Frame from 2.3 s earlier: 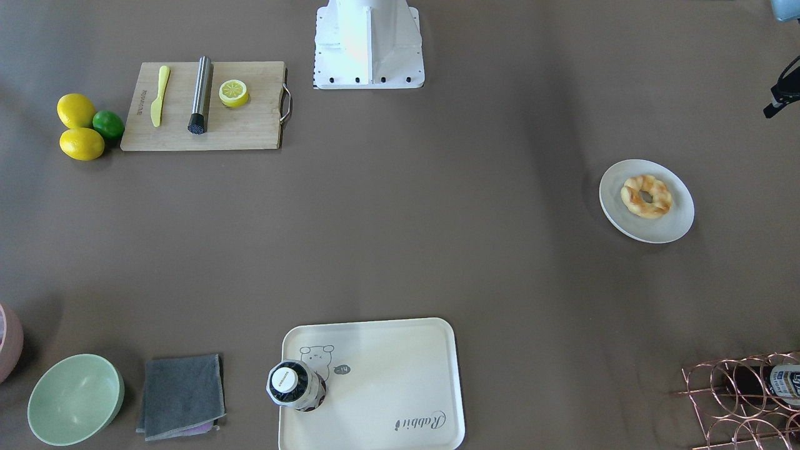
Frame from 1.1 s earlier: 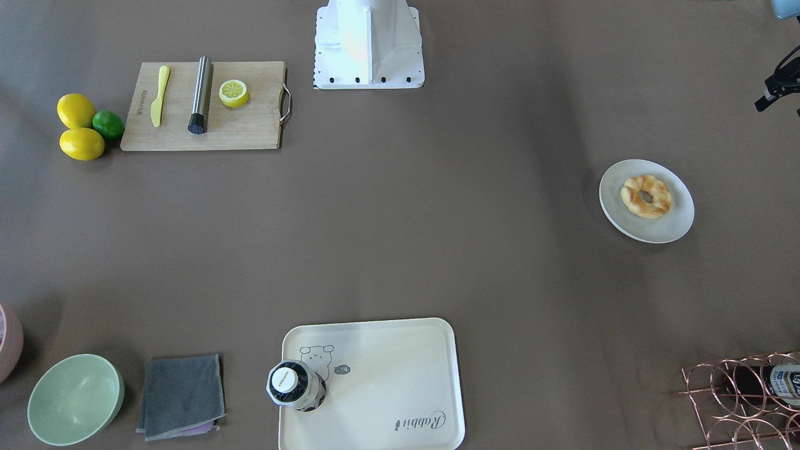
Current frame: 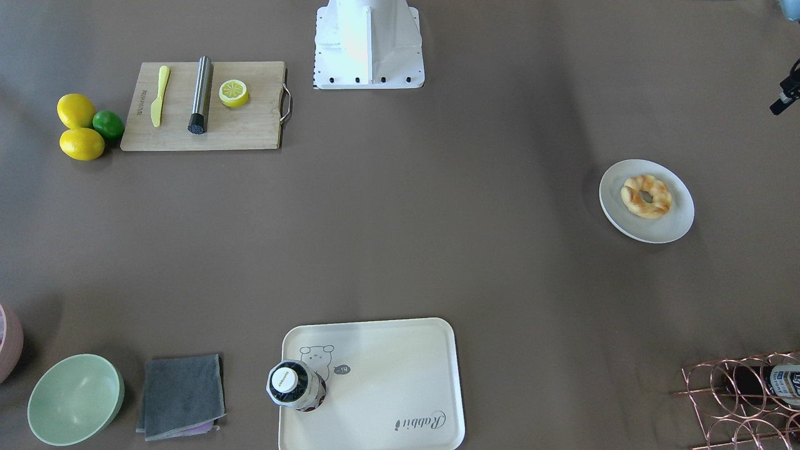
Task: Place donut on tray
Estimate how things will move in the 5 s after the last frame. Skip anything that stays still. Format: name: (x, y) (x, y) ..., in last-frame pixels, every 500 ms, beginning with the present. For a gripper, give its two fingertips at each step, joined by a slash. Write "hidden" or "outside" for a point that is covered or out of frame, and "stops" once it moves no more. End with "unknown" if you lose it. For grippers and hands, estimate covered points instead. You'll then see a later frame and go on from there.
white round plate: (646, 201) (646, 201) (646, 201) (646, 201) (646, 201) (646, 201) (646, 201) (640, 206) (617, 222) (594, 239) (552, 274)
golden twisted donut: (646, 196) (646, 196) (646, 196) (646, 196) (646, 196) (646, 196) (646, 196) (640, 200) (616, 216) (592, 231) (549, 264)
robot's left gripper: outside/(779, 117) outside/(781, 136) outside/(758, 168) (767, 197)/(724, 192) (736, 210)/(696, 204) (719, 217)/(684, 211) (705, 219)/(677, 214) (690, 218)/(674, 215) (668, 215)/(664, 214) (630, 242)/(628, 241) (575, 280)/(573, 281)

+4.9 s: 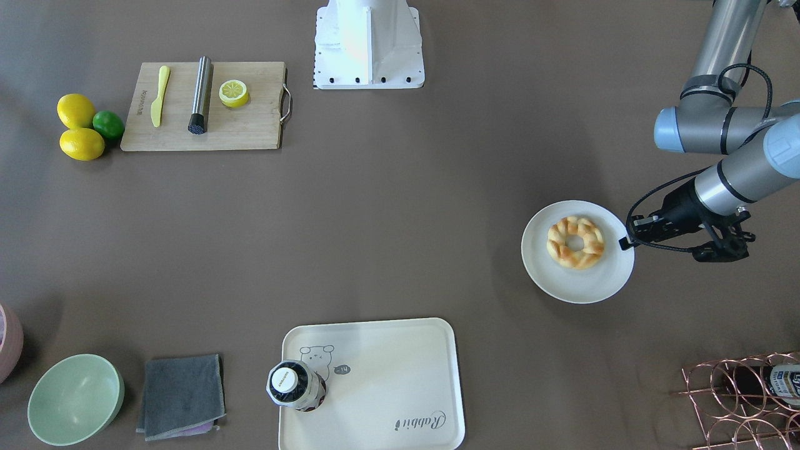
white round plate: (578, 251) (492, 328) (457, 351) (428, 369) (416, 376) (404, 384) (396, 389) stops
golden twisted donut: (575, 243) (486, 317) (451, 339) (421, 357) (409, 365) (397, 373) (389, 379) stops
robot's left gripper: (593, 267)/(591, 268) (527, 303)/(525, 304) (469, 327)/(468, 329) (438, 346)/(436, 347) (433, 346)/(431, 348) (450, 335)/(425, 356) (522, 302)/(487, 319) (636, 252)/(592, 252) (766, 218)/(717, 208) outside/(769, 168) outside/(785, 159)

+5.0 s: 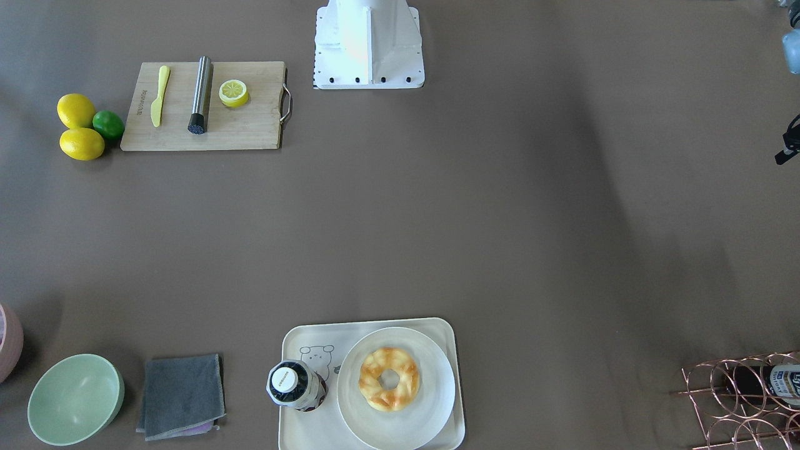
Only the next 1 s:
robot's left gripper: outside/(784, 159) outside/(795, 150) outside

